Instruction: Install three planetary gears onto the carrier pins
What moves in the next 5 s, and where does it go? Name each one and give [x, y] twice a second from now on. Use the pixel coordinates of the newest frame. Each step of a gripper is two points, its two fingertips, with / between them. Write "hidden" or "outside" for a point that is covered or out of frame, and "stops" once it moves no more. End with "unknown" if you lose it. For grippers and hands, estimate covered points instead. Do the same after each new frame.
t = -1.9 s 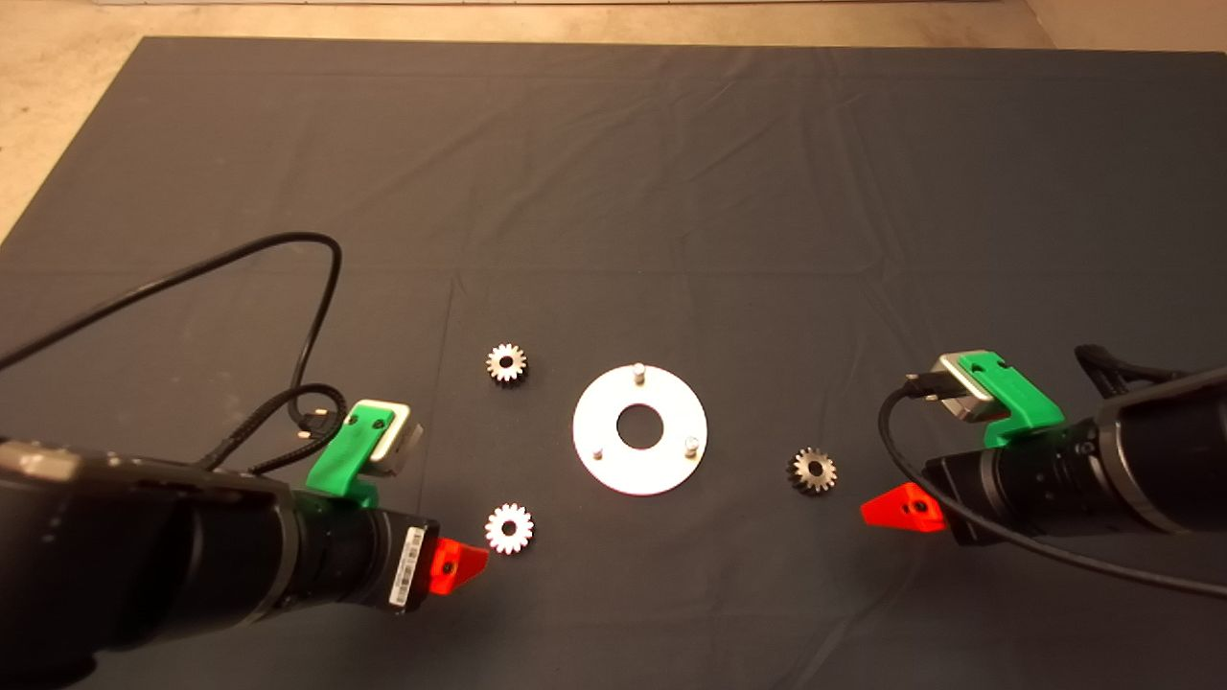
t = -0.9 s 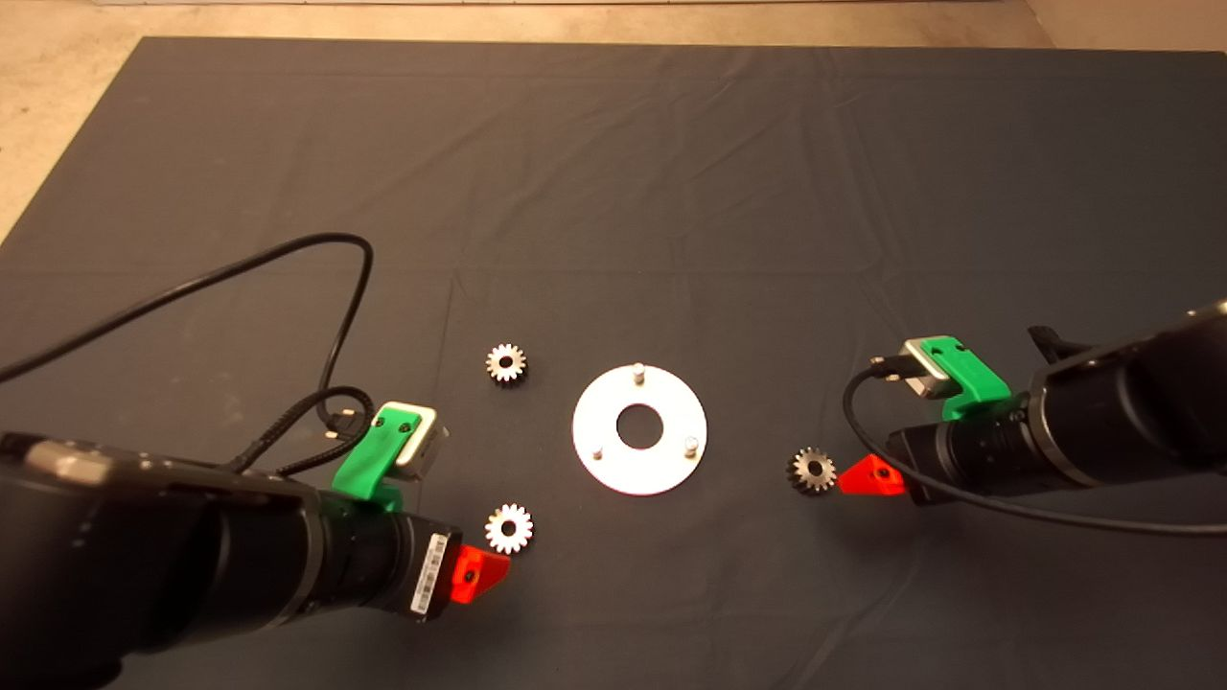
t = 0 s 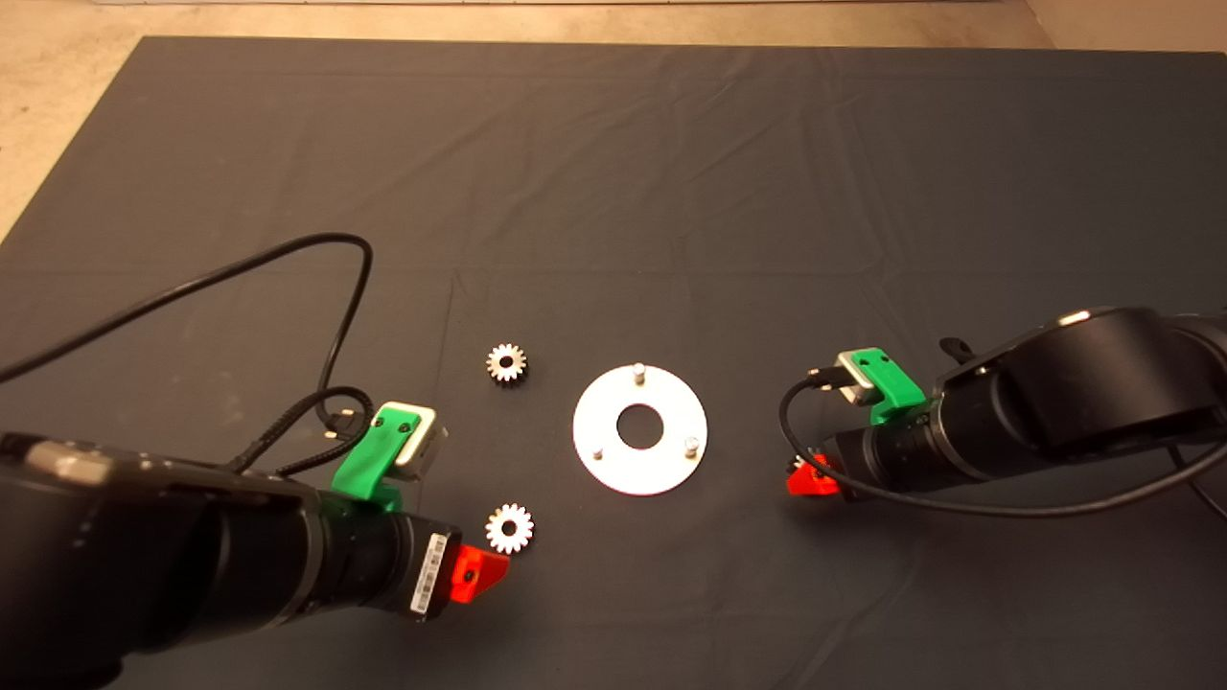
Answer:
robot's right gripper: [798, 484]/[882, 470] [784, 487]/[866, 473] [785, 484]/[861, 471] [786, 494]/[852, 482] [790, 489]/[844, 479] [795, 485]/[838, 477] [797, 482]/[833, 475] [797, 476]/[830, 470] [798, 475]/[829, 469] [797, 483]/[826, 476] [763, 459]/[791, 448]

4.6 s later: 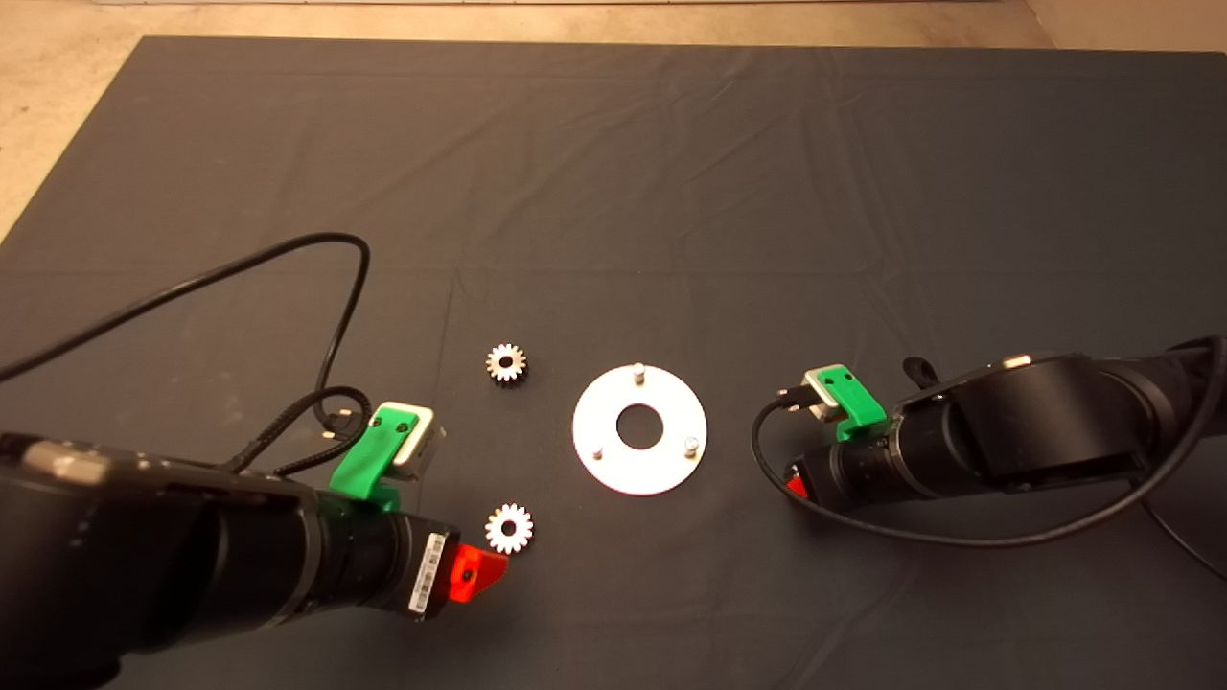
robot's right gripper: [796, 484]/[824, 477] [752, 450]/[781, 438] [706, 440]/[735, 427] [687, 433]/[715, 419] [675, 437]/[703, 423] [676, 455]/[704, 439] [678, 467]/[706, 450] [684, 473]/[711, 457] [685, 467]/[712, 451] [683, 463]/[710, 447] [680, 456]/[707, 440]

